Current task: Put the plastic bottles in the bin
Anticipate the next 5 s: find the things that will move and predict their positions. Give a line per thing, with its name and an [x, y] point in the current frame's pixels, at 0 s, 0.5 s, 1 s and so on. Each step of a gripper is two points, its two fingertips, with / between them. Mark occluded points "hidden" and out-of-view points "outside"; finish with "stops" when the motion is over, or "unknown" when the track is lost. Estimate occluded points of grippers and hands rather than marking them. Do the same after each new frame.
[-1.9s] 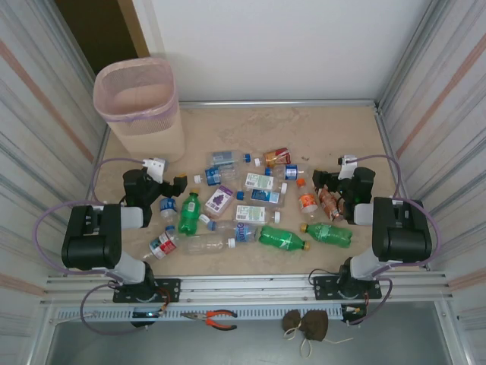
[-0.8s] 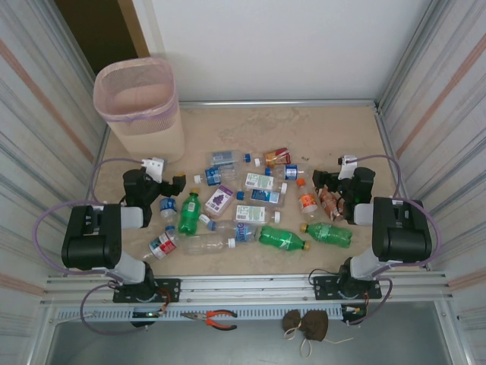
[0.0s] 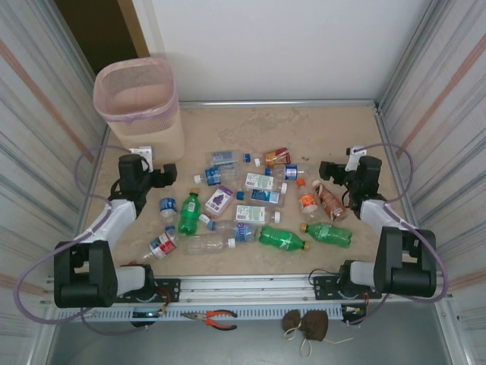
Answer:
small clear bottle with blue label: [169, 212] [169, 212] [169, 212] [168, 212] [165, 194] [156, 151] [144, 91] hidden hidden hidden hidden
beige bin with pink liner: [141, 111] [141, 111] [141, 111] [141, 111] [141, 111] [141, 111] [141, 111] [141, 111] [141, 111] [141, 119] [142, 129]
robot's left gripper: [146, 168]/[171, 167] [158, 192]/[178, 188] [161, 204]/[179, 201] [162, 205]/[176, 202] [158, 188]/[171, 186] [143, 135]/[155, 134] [131, 70]/[145, 70] [136, 67]/[147, 67] [149, 105]/[158, 104] [153, 126]/[161, 125] [152, 143]/[161, 142]
robot's right gripper: [325, 163]/[350, 164] [321, 170]/[345, 175] [322, 170]/[345, 175] [322, 170]/[345, 175] [322, 170]/[347, 175] [325, 162]/[350, 167] [328, 160]/[353, 165] [329, 161]/[354, 166] [328, 162]/[353, 167] stops

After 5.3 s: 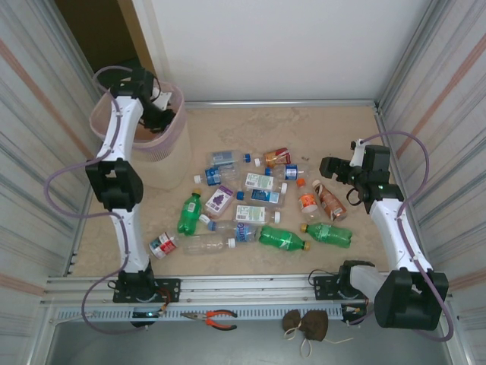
clear bottle with red label: [158, 248] [158, 248] [158, 248] [158, 248] [158, 248] [158, 248] [158, 248] [158, 248] [156, 245] [146, 231] [134, 189]
beige bin with pink liner: [143, 135] [147, 131] [150, 127] stops
robot's left gripper: [171, 131]/[179, 130] [167, 121]/[175, 119] [174, 129]/[188, 126] [162, 108]/[179, 106] [149, 143]/[167, 137] [151, 198]/[160, 179] [167, 249]/[169, 222] [170, 255]/[166, 228] [170, 250]/[167, 232] [161, 237]/[159, 222] [140, 196]/[143, 181]

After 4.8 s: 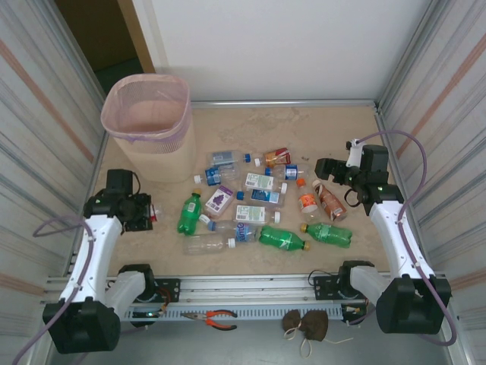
clear bottle with red label: [137, 217] [128, 147] [134, 98] [152, 95] [154, 113] hidden hidden hidden hidden hidden hidden
robot's left gripper: [151, 222]/[151, 206] [131, 165]/[140, 155] [139, 105]/[152, 103] [152, 115]/[165, 117] [153, 138]/[164, 140] [154, 153]/[168, 155] [156, 152]/[172, 153] [155, 137]/[172, 138] [154, 119]/[172, 119] [153, 108]/[171, 109] [154, 109]/[172, 109]
robot's right gripper: [320, 164]/[345, 167] [320, 163]/[346, 166] [322, 162]/[347, 165] [323, 163]/[349, 165] [323, 163]/[349, 166] [320, 164]/[345, 167] [319, 171]/[335, 173] [315, 178]/[325, 178] [314, 184]/[324, 183] stops

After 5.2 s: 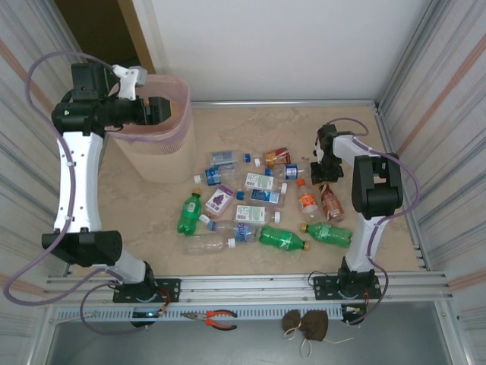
brown Nescafe bottle: [330, 202] [338, 184] [315, 165] [293, 152] [282, 147] [279, 147] [277, 147] [273, 142] [235, 109] [160, 81] [151, 105]
robot's left gripper: [153, 107]/[171, 108] [165, 106]/[179, 108] [210, 111]/[222, 121] [261, 134]/[268, 149] [279, 143]/[276, 163] [283, 146]/[278, 168] [284, 150]/[277, 170] [283, 154]/[278, 169] [240, 114]/[246, 125] [154, 92]/[168, 96] [139, 111]/[153, 114]
robot's right gripper: [317, 183]/[325, 182] [333, 156]/[341, 156] [312, 130]/[319, 131] [286, 113]/[292, 112] [285, 108]/[288, 104] [282, 108]/[285, 103] [282, 107]/[284, 102] [280, 111]/[286, 101] [304, 113]/[323, 101] [332, 112]/[356, 115] [331, 116]/[354, 119]

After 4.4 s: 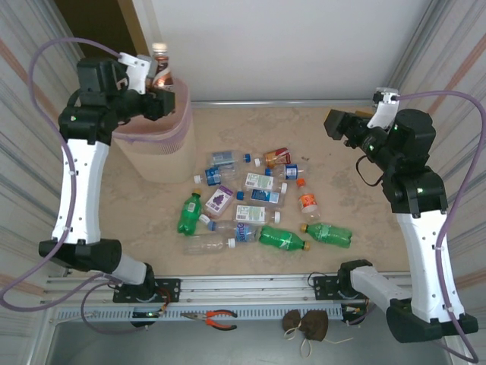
brown Nescafe bottle: [162, 78] [152, 102] [144, 120] hidden hidden hidden hidden hidden hidden hidden hidden
clear bottle with orange label: [307, 201] [307, 201] [307, 201] [307, 201] [307, 201] [307, 201] [307, 201] [307, 201] [308, 201] [310, 196] [311, 173]
robot's left gripper: [161, 91]/[175, 96] [139, 108]/[153, 112] [135, 133]/[148, 136] [141, 153]/[153, 156] [143, 156]/[159, 159] [143, 147]/[161, 149] [139, 126]/[158, 128] [140, 110]/[160, 111] [148, 102]/[165, 103] [153, 104]/[168, 104] [173, 107]/[186, 112]
robot's right gripper: [331, 111]/[355, 113] [331, 115]/[355, 118] [330, 118]/[353, 122] [327, 121]/[349, 124] [320, 130]/[341, 134] [310, 150]/[329, 153] [301, 169]/[319, 169] [298, 184]/[315, 182] [297, 193]/[312, 192] [299, 193]/[313, 191] [300, 160]/[315, 159]

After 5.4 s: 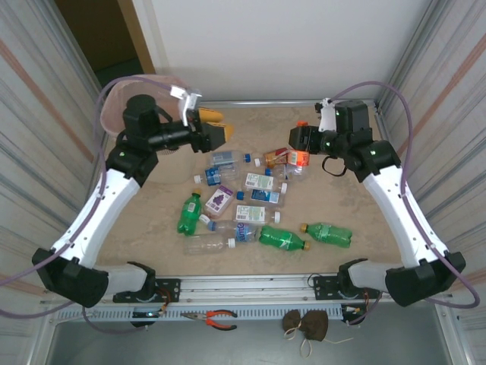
clear bottle with orange label: [299, 151] [288, 147] [277, 143] [266, 139] [258, 132] [186, 95] [167, 98] [162, 111] [158, 121] [162, 125] hidden
robot's left gripper: [223, 117]/[232, 130] [259, 134]/[265, 150] [274, 142]/[275, 158] [276, 145]/[276, 157] [263, 137]/[266, 148] [190, 97]/[199, 102] [150, 101]/[161, 102] [154, 126]/[165, 125] [156, 138]/[170, 138] [157, 144]/[174, 144] [154, 126]/[172, 126]
robot's right gripper: [291, 136]/[304, 136] [275, 125]/[286, 122] [266, 125]/[275, 119] [265, 125]/[273, 119] [273, 124]/[289, 115] [293, 120]/[313, 115] [295, 121]/[316, 117] [295, 123]/[316, 119] [299, 124]/[320, 120] [301, 125]/[322, 122] [300, 134]/[321, 139]

